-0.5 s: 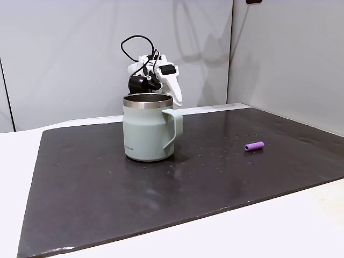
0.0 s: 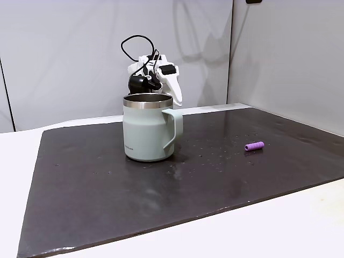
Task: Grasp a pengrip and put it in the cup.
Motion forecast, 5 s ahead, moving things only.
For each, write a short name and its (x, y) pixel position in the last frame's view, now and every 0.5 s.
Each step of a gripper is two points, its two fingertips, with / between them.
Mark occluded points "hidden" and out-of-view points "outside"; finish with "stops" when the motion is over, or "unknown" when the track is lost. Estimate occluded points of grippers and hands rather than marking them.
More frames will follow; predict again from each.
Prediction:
purple pen grip: (254, 146) (254, 146) (254, 146) (254, 146) (254, 146) (254, 146) (254, 146) (252, 144) (258, 94) (223, 68) (171, 61)
white robot gripper: (180, 105)/(176, 104) (196, 93)/(193, 93) (213, 81)/(209, 82) (232, 76)/(226, 78) (258, 101)/(244, 105) (261, 129)/(247, 128) (261, 148)/(248, 146) (253, 146)/(247, 144) (259, 94)/(254, 94) (224, 69)/(220, 69) (171, 62)/(170, 61)

